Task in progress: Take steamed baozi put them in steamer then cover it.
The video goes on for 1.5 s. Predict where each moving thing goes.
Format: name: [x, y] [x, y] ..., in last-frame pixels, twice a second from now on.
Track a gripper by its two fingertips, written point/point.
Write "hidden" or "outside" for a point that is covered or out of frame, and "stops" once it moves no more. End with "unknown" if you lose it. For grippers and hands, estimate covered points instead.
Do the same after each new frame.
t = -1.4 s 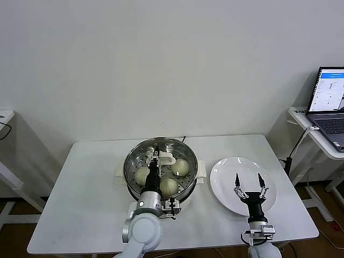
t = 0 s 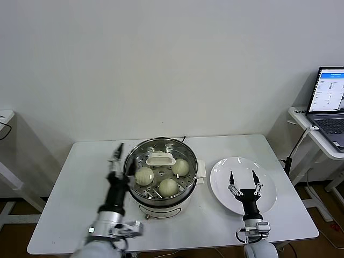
robot's left gripper: [130, 147]/[140, 163] [72, 141]/[98, 151] [59, 151]/[87, 156] [59, 156]/[86, 160]

